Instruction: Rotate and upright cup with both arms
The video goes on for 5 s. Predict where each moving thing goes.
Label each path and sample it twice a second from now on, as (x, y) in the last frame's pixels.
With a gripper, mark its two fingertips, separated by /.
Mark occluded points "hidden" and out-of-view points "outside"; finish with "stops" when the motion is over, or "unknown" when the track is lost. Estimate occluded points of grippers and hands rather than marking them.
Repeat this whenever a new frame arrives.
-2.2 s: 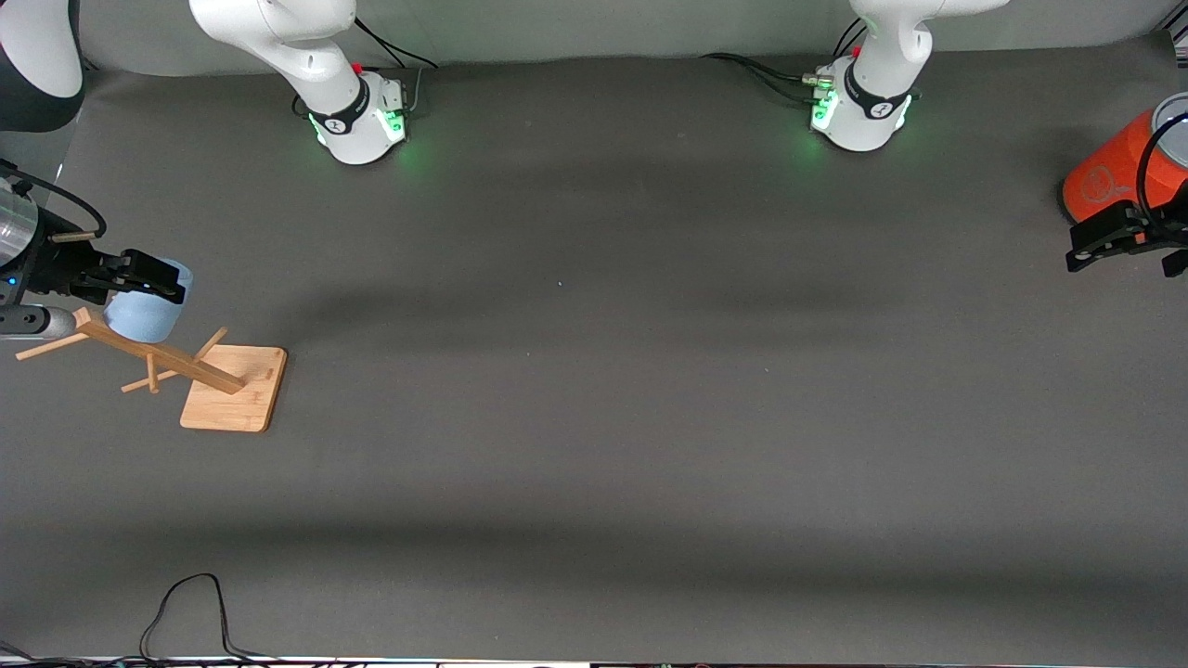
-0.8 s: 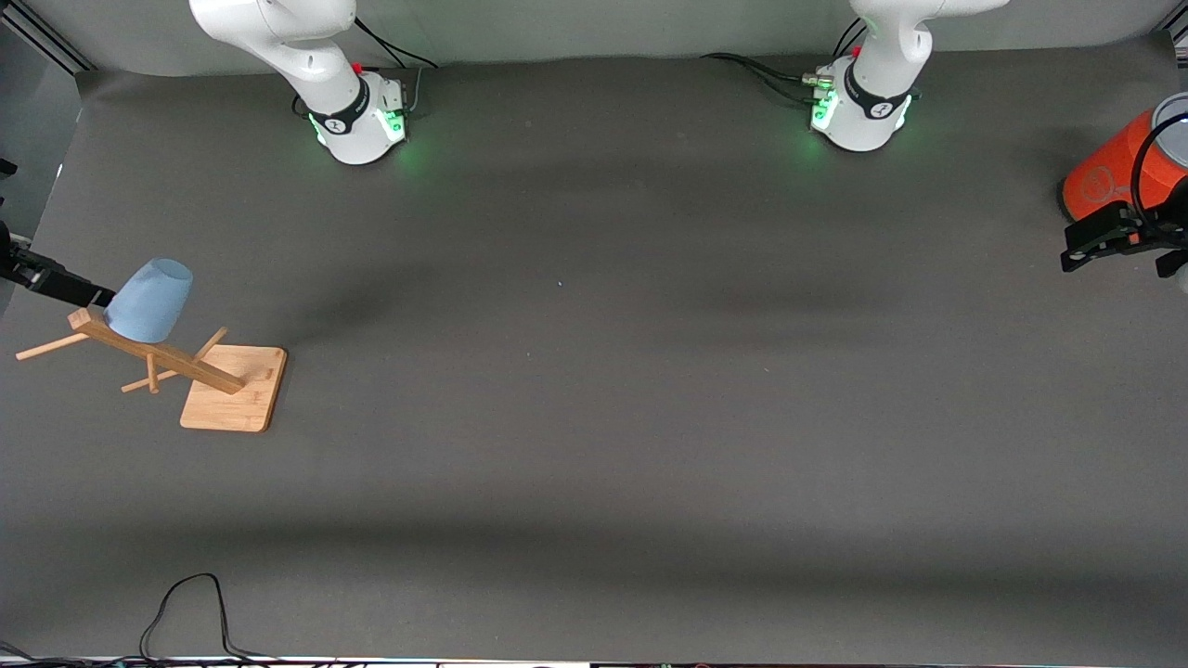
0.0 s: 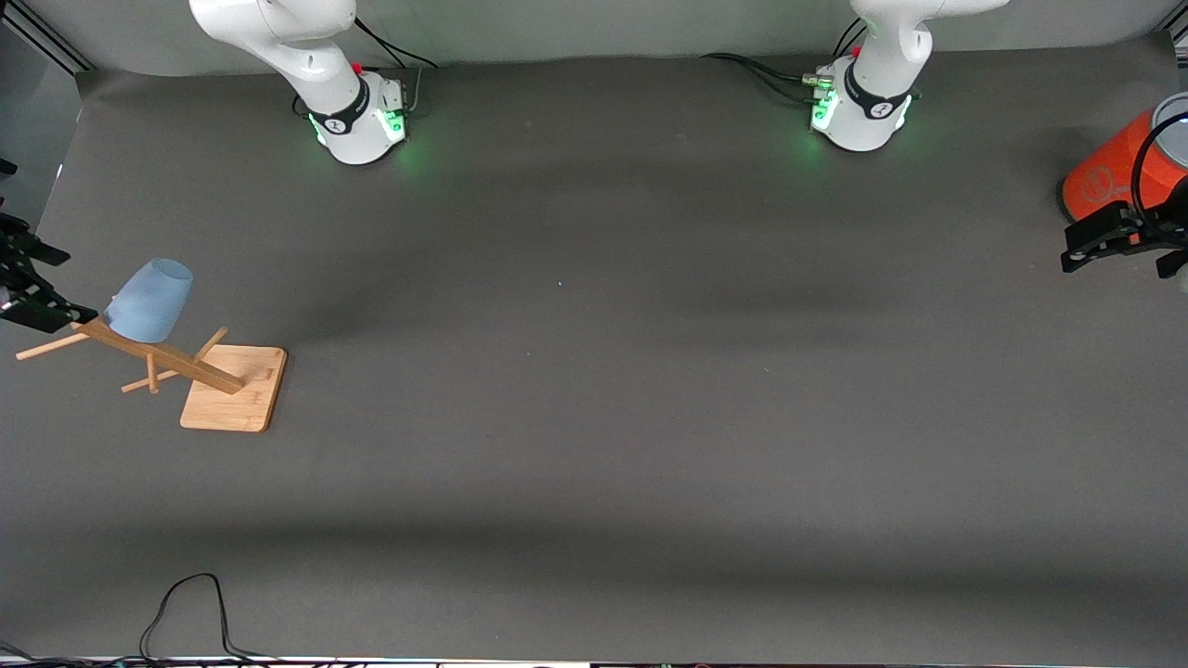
light blue cup: (150, 299) (150, 299) (151, 299) (152, 299) (168, 283) (200, 262) (344, 246) (502, 250) (602, 285) (629, 300) (635, 308)
robot's right gripper: (67, 263)/(92, 316) (117, 277)/(137, 326) (142, 281)/(160, 327) (148, 285)/(163, 325) (147, 282)/(164, 321) (193, 251)/(210, 292) (321, 221)/(334, 267) (500, 231)/(503, 279) (606, 272)/(601, 313) (636, 286)/(629, 322) (635, 294)/(629, 329)

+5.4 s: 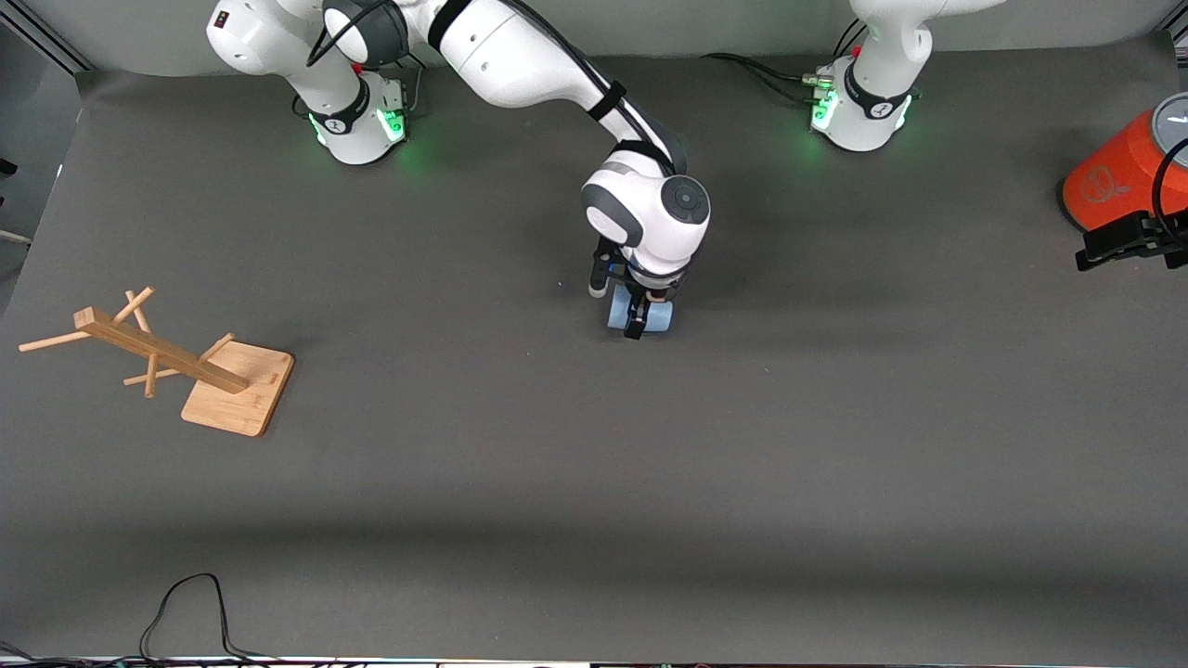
light blue cup: (639, 314) (639, 314) (639, 314) (641, 306) (642, 296) (642, 291) (642, 288) (644, 291) (646, 293) (620, 301) (602, 302)
robot's left gripper: (1083, 262)/(1166, 260) (1032, 258)/(1112, 261) (959, 261)/(1033, 270) (834, 276)/(904, 274) (711, 278)/(774, 264) (625, 252)/(671, 236) (610, 267)/(650, 251) (620, 282)/(646, 272) (632, 282)/(640, 279) (624, 285)/(627, 284) (612, 300)/(615, 299)
robot's right gripper: (635, 291)/(627, 332) (637, 287)/(628, 330) (589, 243)/(583, 298) (383, 229)/(403, 291) (198, 243)/(244, 289) (110, 266)/(173, 283) (89, 299)/(158, 299) (95, 298)/(165, 295) (105, 299)/(175, 295) stops

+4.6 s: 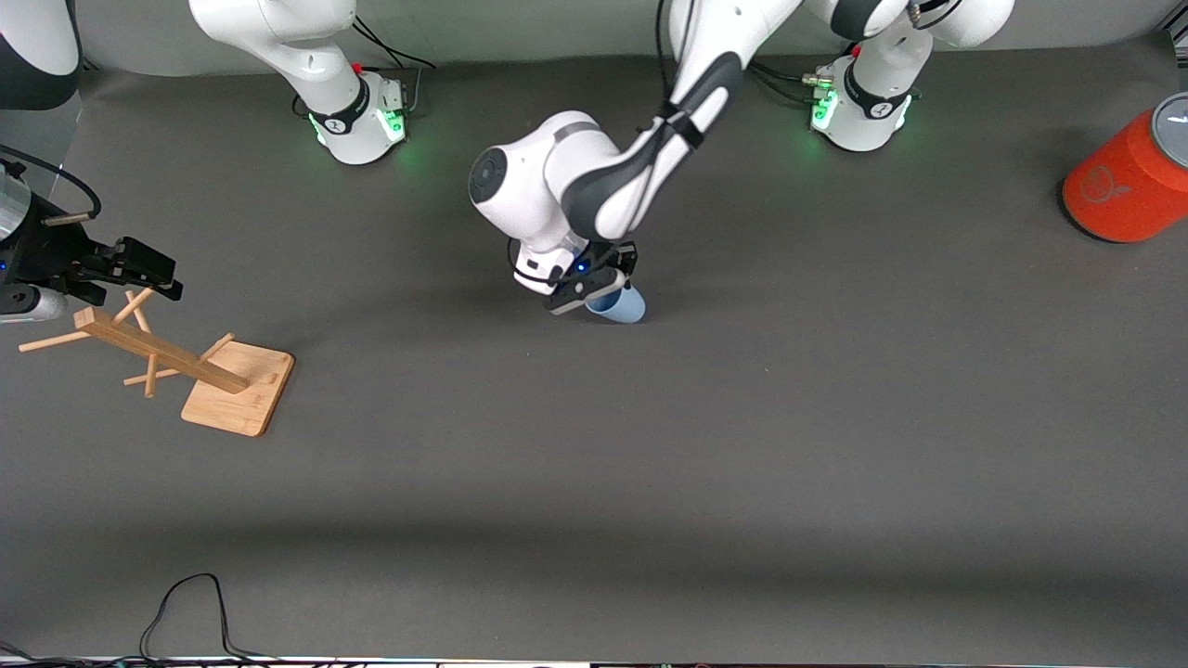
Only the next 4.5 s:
light blue cup: (616, 302) (600, 301) (588, 298) (593, 288) stops
robot's left gripper: (623, 286)/(626, 285) (610, 303)/(613, 302) (609, 287)/(612, 286) (613, 279)/(615, 278) (600, 280)/(627, 269) (626, 279)/(678, 261) (776, 296)/(838, 282) (931, 290)/(1001, 278) (1004, 267)/(1081, 263) (1002, 261)/(1081, 261)

